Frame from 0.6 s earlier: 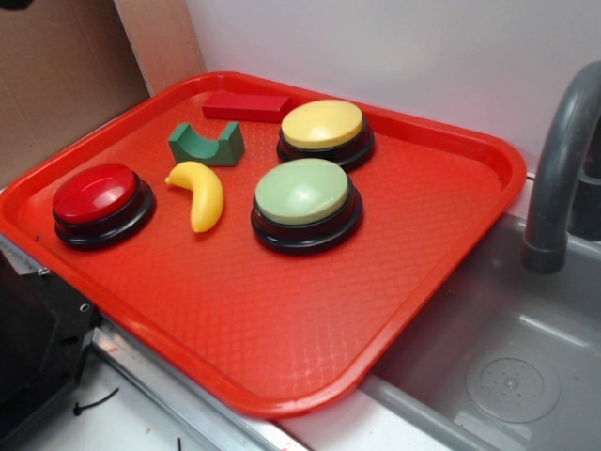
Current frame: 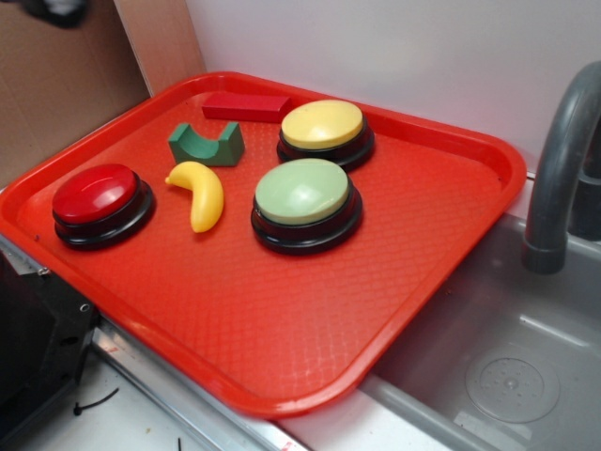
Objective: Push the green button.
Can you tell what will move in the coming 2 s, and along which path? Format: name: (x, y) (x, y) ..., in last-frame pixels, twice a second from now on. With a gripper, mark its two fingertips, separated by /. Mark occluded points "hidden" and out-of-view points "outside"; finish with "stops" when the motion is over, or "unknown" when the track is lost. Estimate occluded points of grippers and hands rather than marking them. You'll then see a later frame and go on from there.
robot's right gripper: (34, 7)/(81, 29) (236, 103)/(271, 139) (279, 146)/(312, 183) (291, 168)/(324, 211) (258, 137)/(297, 179)

